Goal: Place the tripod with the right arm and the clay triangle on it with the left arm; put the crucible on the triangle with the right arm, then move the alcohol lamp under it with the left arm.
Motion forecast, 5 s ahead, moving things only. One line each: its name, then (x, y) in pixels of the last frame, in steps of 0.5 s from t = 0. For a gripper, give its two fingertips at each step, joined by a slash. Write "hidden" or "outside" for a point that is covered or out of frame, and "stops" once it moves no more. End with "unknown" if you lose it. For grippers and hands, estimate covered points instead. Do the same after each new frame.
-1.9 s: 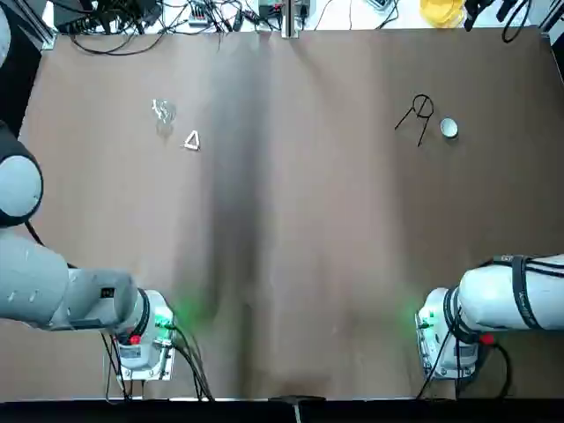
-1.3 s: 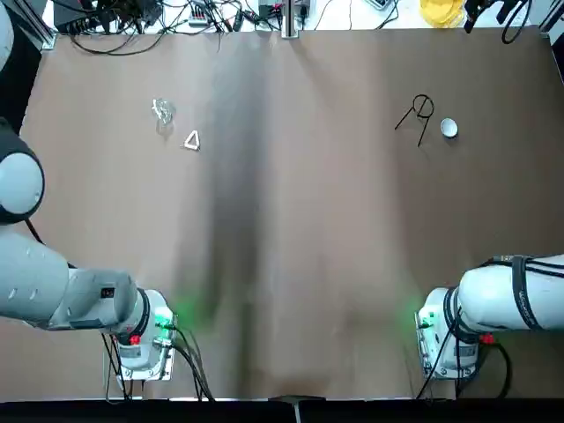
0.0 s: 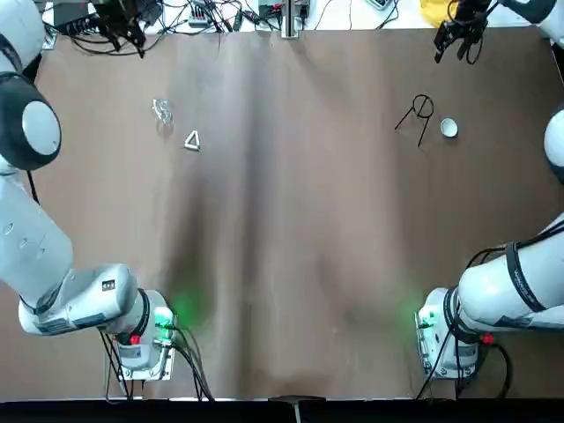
black wire tripod: (420, 115) (420, 115) (420, 115) (420, 115) (420, 115) (420, 115) (418, 113) (415, 111) (392, 100) (361, 95) (326, 104)
left gripper: (118, 49)/(142, 57) (164, 84)/(184, 93) (178, 106)/(195, 116) (183, 122)/(196, 133) (184, 129)/(195, 139) (184, 130)/(194, 139) (184, 130)/(194, 139) (183, 131)/(192, 141) (184, 133)/(192, 141) stops
right gripper: (437, 62)/(460, 59) (432, 80)/(452, 77) (433, 89)/(451, 85) (432, 94)/(448, 92) (425, 100)/(440, 98) (423, 105)/(434, 103) (424, 106)/(429, 105) (424, 106)/(428, 106) (403, 96)/(406, 96) (373, 91)/(376, 91) (336, 101)/(339, 101)

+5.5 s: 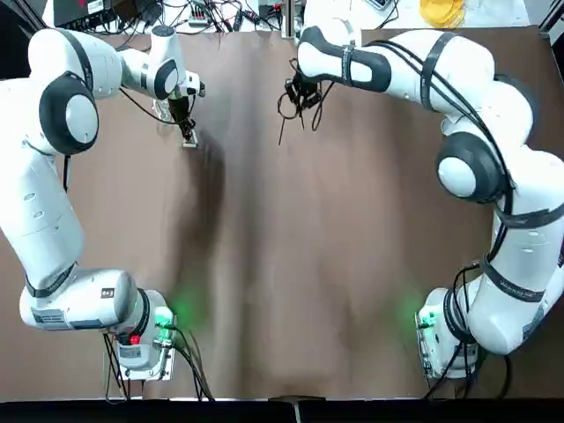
black wire tripod: (289, 114) (276, 116) (269, 123) (269, 128) stops
white clay triangle: (190, 140) (190, 140) (190, 140) (190, 139) (192, 129) (192, 106) (214, 100) (244, 103) (269, 94) (278, 100) (283, 106)
left gripper: (187, 138)/(189, 141) (187, 139)/(189, 141) (187, 139)/(189, 142) (187, 138)/(190, 141) (188, 125)/(190, 127) (189, 102)/(193, 104) (211, 95)/(215, 97) (242, 100)/(246, 100) (267, 93)/(271, 93) (278, 98)/(281, 97) (281, 105)/(284, 103)
right gripper: (296, 111)/(300, 111) (283, 113)/(287, 113) (275, 122)/(279, 122) (275, 127)/(279, 127) (271, 126)/(285, 127) (272, 106)/(288, 117) (311, 60)/(329, 67) (370, 33)/(388, 34) (406, 34)/(425, 34) (434, 19)/(455, 17) (454, 13)/(478, 9)

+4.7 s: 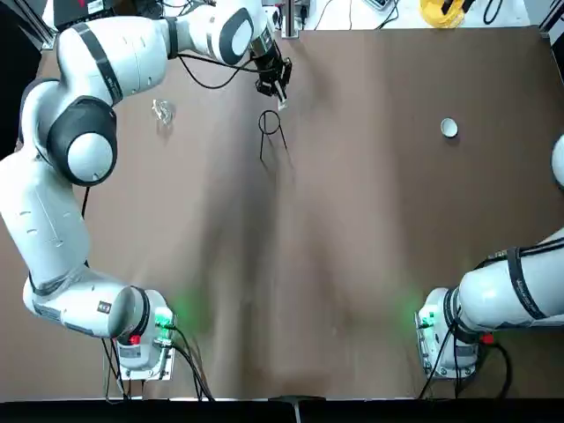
white clay triangle: (281, 101) (282, 110) (278, 113) (275, 111) (273, 116) (271, 119) stops
left gripper: (281, 100)/(285, 98) (280, 109)/(284, 108) (277, 114)/(282, 112) (274, 114)/(278, 112) (269, 119)/(274, 117) (266, 122)/(271, 120) (256, 122)/(271, 118) (237, 110)/(260, 103) (212, 85)/(236, 76) (176, 79)/(200, 77) (146, 72)/(168, 77)
right gripper: (443, 14)/(465, 11) (453, 16)/(480, 10) (455, 18)/(488, 11) (461, 15)/(494, 9) (462, 12)/(495, 5) (463, 10)/(495, 4) (461, 10)/(494, 4) (459, 12)/(492, 6) (456, 18)/(487, 12) (444, 47)/(473, 42) (454, 83)/(475, 83)

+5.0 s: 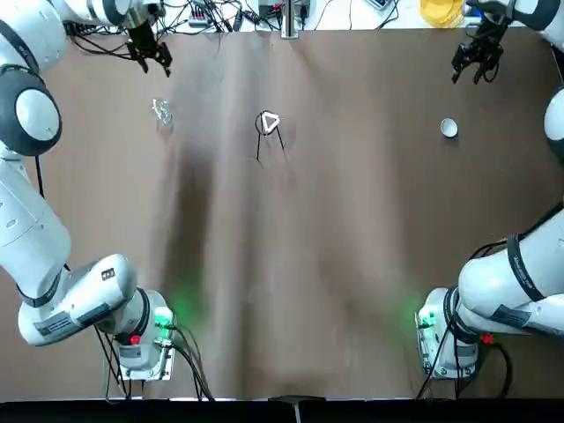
white crucible: (449, 128) (449, 128) (449, 128) (449, 128) (449, 128) (447, 128) (428, 109) (389, 91) (345, 93) (293, 104) (271, 111)
glass alcohol lamp: (164, 111) (164, 111) (164, 111) (164, 111) (164, 111) (164, 111) (164, 111) (172, 109) (182, 109) (210, 120) (233, 130)
left gripper: (146, 72)/(168, 77) (124, 69)/(143, 78) (127, 84)/(139, 82) (136, 104)/(140, 86) (144, 118)/(145, 95) (154, 124)/(153, 99) (167, 124)/(166, 99) (176, 122)/(175, 97) (185, 123)/(185, 98) (210, 134)/(216, 108) (233, 144)/(239, 118)
right gripper: (454, 83)/(475, 83) (462, 111)/(479, 111) (460, 121)/(473, 121) (455, 125)/(465, 127) (453, 129)/(459, 131) (451, 127)/(455, 129) (432, 106)/(437, 109) (394, 88)/(399, 91) (351, 91)/(355, 93) (299, 105)/(303, 107) (278, 113)/(282, 115)

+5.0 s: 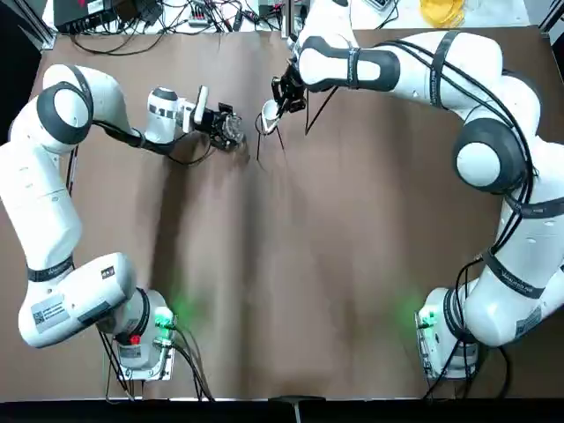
glass alcohol lamp: (233, 130) (243, 130) (248, 131) (250, 132) (252, 133) (252, 134) (254, 135) (254, 135) (257, 136) (262, 139) (267, 140)
left gripper: (233, 144)/(239, 118) (245, 144)/(249, 119) (251, 145)/(254, 119) (253, 146)/(257, 120) (254, 147)/(257, 120) (249, 144)/(252, 118) (240, 140)/(243, 115) (239, 141)/(241, 119) (247, 143)/(249, 124) (252, 144)/(254, 127) (254, 145)/(256, 124)
right gripper: (278, 113)/(282, 115) (276, 115)/(280, 117) (275, 116)/(280, 118) (274, 115)/(281, 119) (273, 113)/(282, 119) (269, 104)/(286, 117) (284, 82)/(302, 95) (329, 57)/(348, 65) (379, 43)/(400, 45) (404, 35)/(427, 36) (421, 30)/(448, 29)

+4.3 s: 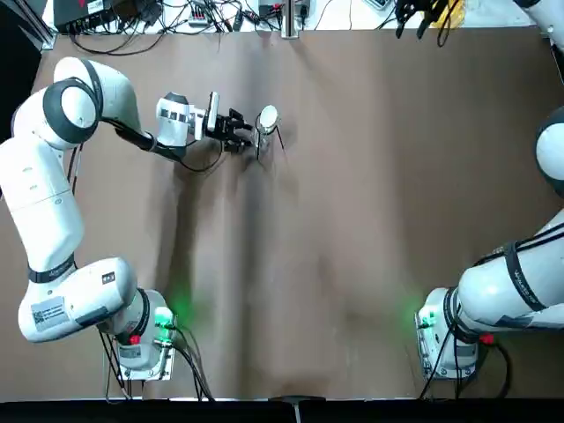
glass alcohol lamp: (261, 138) (265, 139) (270, 140) stops
left gripper: (251, 144)/(253, 128) (253, 145)/(255, 125) (255, 146)/(257, 122) (249, 141)/(251, 115) (227, 116)/(230, 90) (207, 81)/(209, 56) (190, 63)/(186, 41) (167, 62)/(166, 45) (164, 56)/(143, 43) (163, 52)/(134, 45) (153, 46)/(121, 41)
right gripper: (398, 37)/(420, 38) (415, 32)/(441, 31) (432, 27)/(462, 24) (444, 23)/(477, 18) (444, 19)/(477, 14) (438, 18)/(471, 12) (440, 16)/(473, 11) (444, 18)/(477, 14) (470, 16)/(503, 13) (471, 21)/(504, 17) (471, 23)/(503, 19)

